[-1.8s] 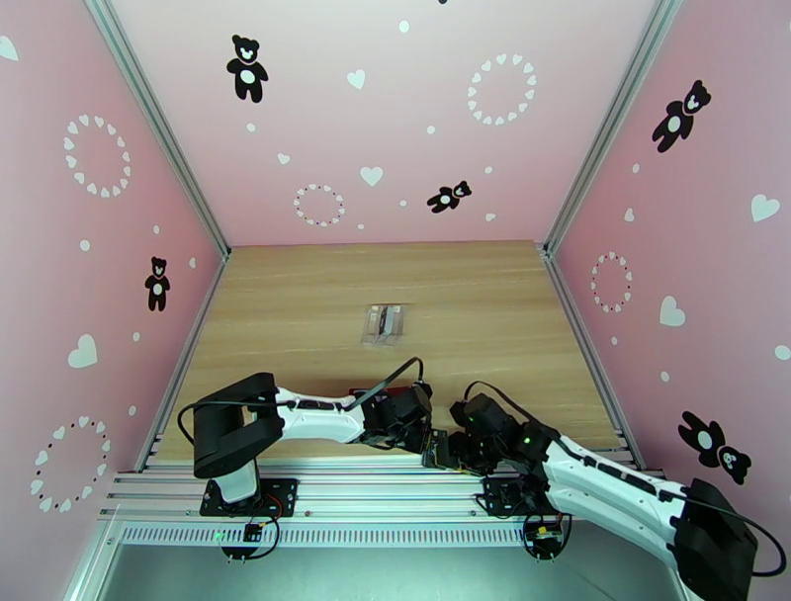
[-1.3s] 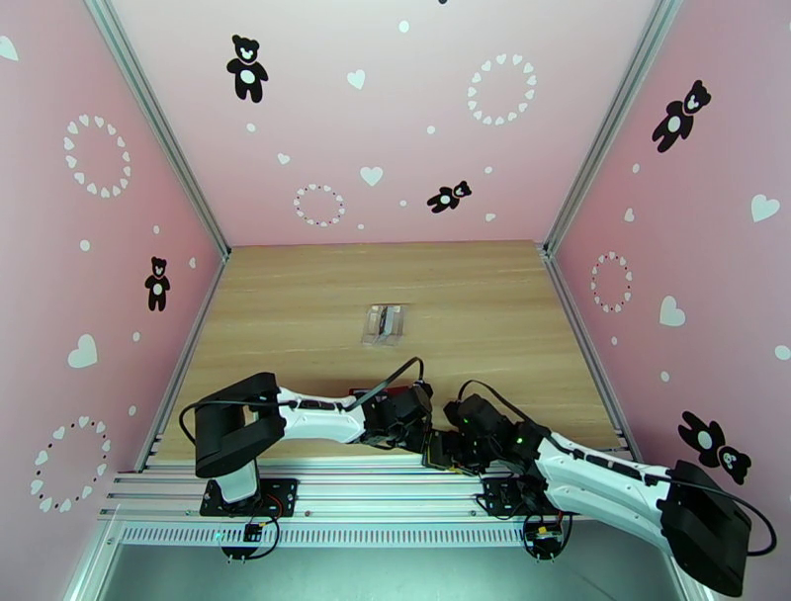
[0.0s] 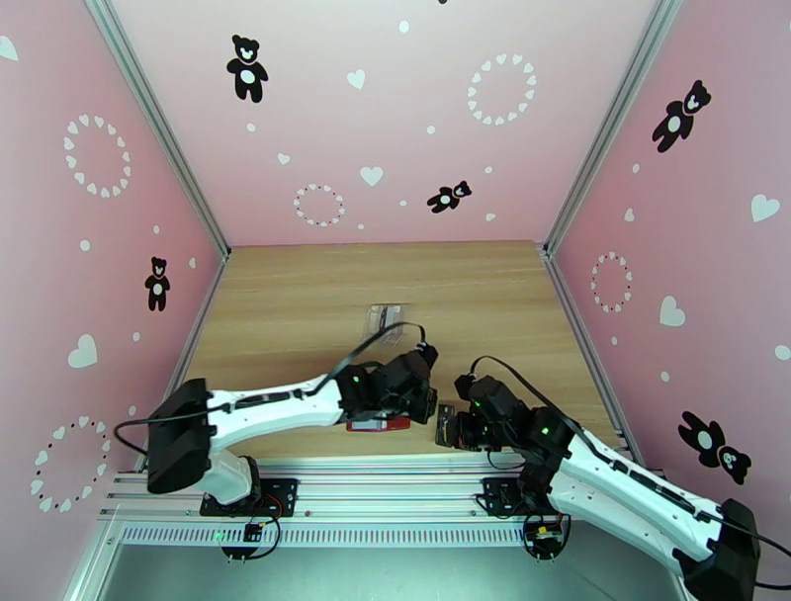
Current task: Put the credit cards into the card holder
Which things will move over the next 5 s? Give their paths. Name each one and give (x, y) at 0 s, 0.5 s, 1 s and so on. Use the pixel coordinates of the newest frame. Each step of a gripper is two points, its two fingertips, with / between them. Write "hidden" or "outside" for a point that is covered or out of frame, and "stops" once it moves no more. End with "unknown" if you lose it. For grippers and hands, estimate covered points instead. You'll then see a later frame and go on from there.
black credit card: (447, 425) (408, 398) (387, 402) (389, 403) (390, 404) (390, 405) (391, 407) stops
left gripper: (435, 399)/(429, 418) (352, 388)/(350, 402) (358, 397)/(356, 408) stops
right gripper: (449, 425)/(449, 433) (409, 397)/(409, 404) (387, 399)/(387, 407) (390, 401)/(390, 408) (391, 401)/(391, 409) (392, 402)/(392, 410) (393, 404)/(393, 412) (394, 405)/(394, 412) stops

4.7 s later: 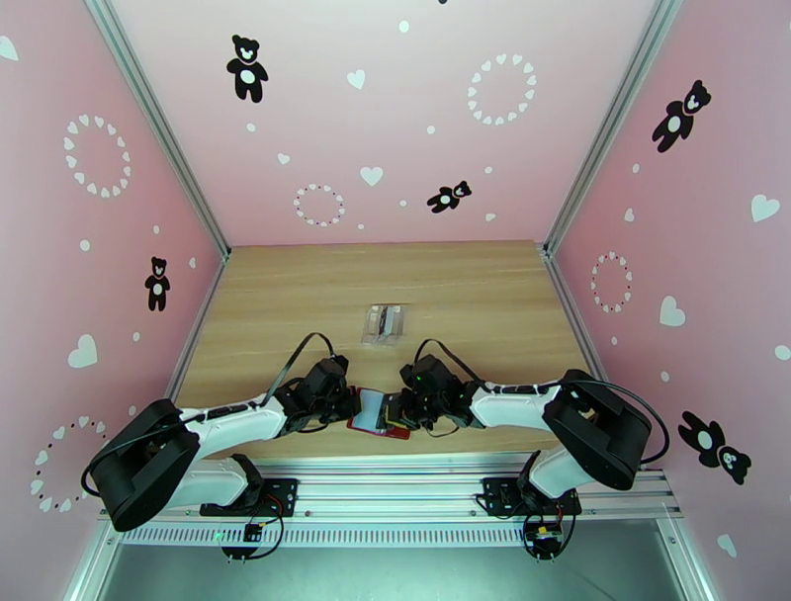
black credit card: (392, 412) (392, 412) (392, 413) (391, 412) (391, 412) (390, 413) (387, 412) (382, 412) (378, 411) stops
right gripper: (397, 409)/(397, 416) (398, 410)/(398, 416) (399, 411)/(399, 417) (397, 410)/(397, 416) (395, 408)/(395, 415) (391, 408)/(391, 414) (389, 406)/(389, 412) (383, 406)/(383, 412) (378, 405)/(378, 411) stops

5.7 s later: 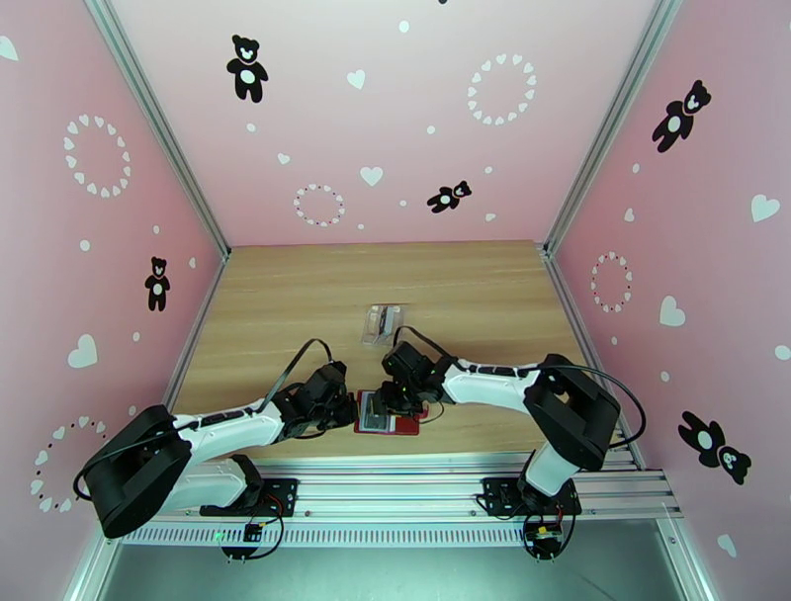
left gripper: (357, 409)/(355, 419) (357, 409)/(355, 419) (357, 409)/(355, 419) (357, 409)/(355, 419) (355, 410)/(353, 420) (355, 411)/(352, 420) (355, 410)/(353, 420) (359, 408)/(357, 420) (365, 407)/(362, 419) (368, 407)/(366, 419) (376, 403)/(373, 416)

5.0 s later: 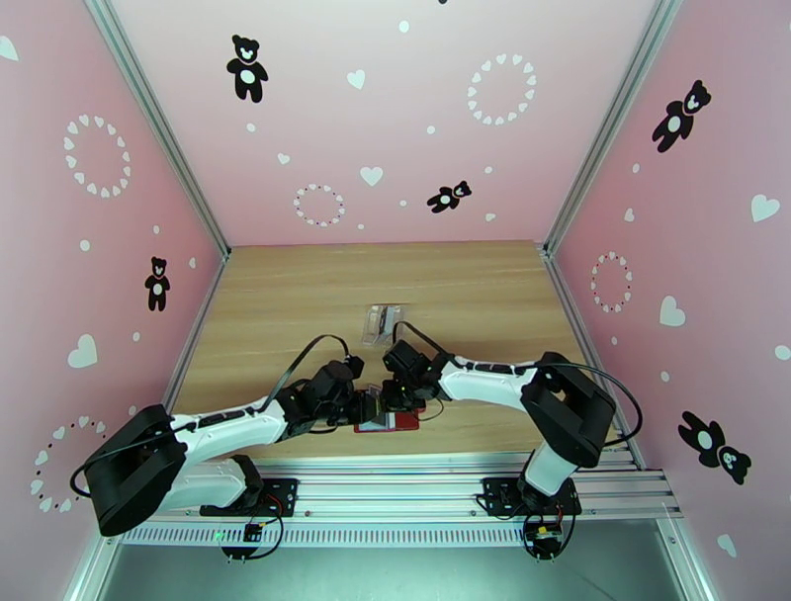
black credit card: (376, 406) (385, 407) (394, 408) stops
black credit card: (383, 322) (383, 322) (383, 322) (383, 322) (383, 322) (386, 321) (389, 320) (400, 327) (413, 336) (424, 343) (425, 343)
clear plastic card stand: (383, 324) (383, 324) (383, 324) (383, 324) (383, 324) (386, 323) (389, 323) (400, 330) (413, 339) (424, 346) (425, 346)
left gripper: (376, 403)/(373, 416) (384, 396)/(382, 409) (393, 389)/(390, 402) (388, 370)/(386, 382) (363, 333)/(362, 343) (371, 324)/(369, 333) (378, 316)/(377, 323) (390, 321)/(388, 328) (403, 329)/(401, 337) (413, 335)/(412, 344) (413, 335)/(412, 344)
right gripper: (383, 397)/(383, 409) (397, 391)/(397, 403) (412, 385)/(412, 397) (407, 360)/(407, 372) (376, 308)/(376, 318) (382, 310)/(384, 318) (388, 311)/(393, 319) (399, 317)/(405, 324) (412, 324)/(417, 331) (421, 332)/(427, 338) (418, 338)/(425, 343)

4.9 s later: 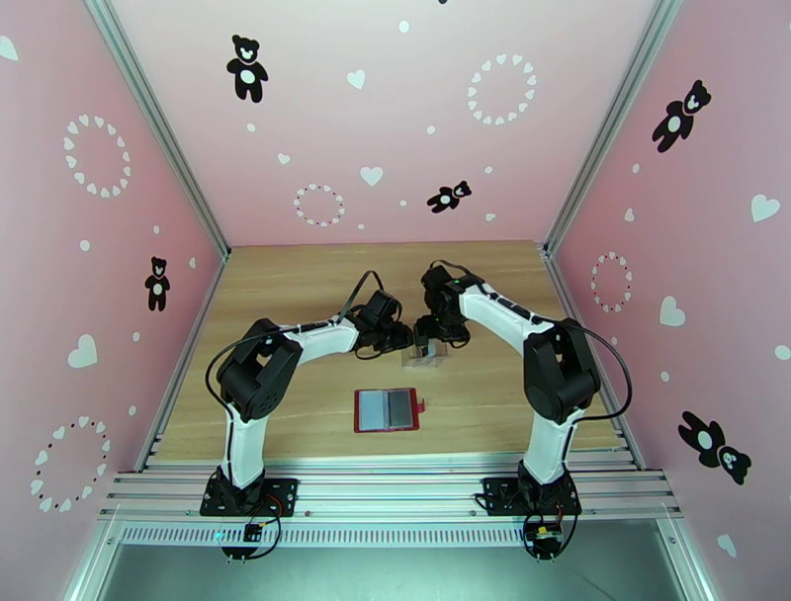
black credit card: (425, 343) (425, 343) (427, 342) (428, 342) (430, 341) (430, 341) (430, 342) (431, 344) (422, 362) (405, 389) (395, 406)
left gripper: (413, 335)/(412, 344) (414, 335)/(413, 344) (415, 335)/(413, 344) (415, 335)/(414, 344) (415, 335)/(414, 344) (415, 335)/(414, 344) (412, 334)/(410, 343) (405, 332)/(404, 343) (392, 350)/(391, 362) (374, 382)/(372, 394) (364, 401)/(362, 414)
right gripper: (418, 338)/(425, 343) (418, 339)/(425, 344) (421, 339)/(428, 343) (424, 340)/(430, 343) (426, 339)/(432, 341) (426, 335)/(433, 338) (429, 335)/(434, 339) (432, 336)/(436, 342) (424, 354)/(427, 361) (409, 383)/(410, 391) (399, 401)/(400, 408)

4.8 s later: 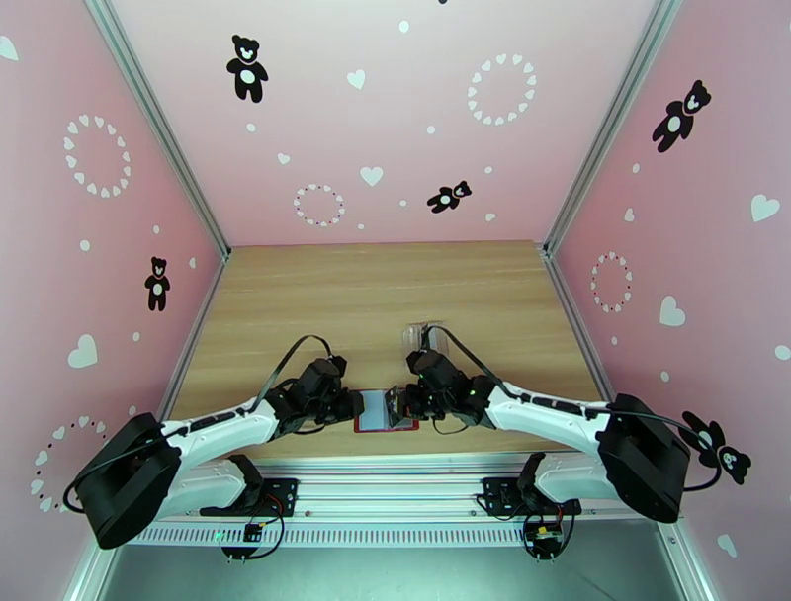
right gripper: (399, 401)/(400, 408) (399, 401)/(400, 409) (397, 402)/(399, 409) (397, 402)/(398, 409) (397, 402)/(398, 409) (396, 402)/(397, 409) (396, 402)/(397, 409) (396, 403)/(397, 410) (395, 404)/(395, 412) (389, 403)/(389, 411) (382, 404)/(382, 412)

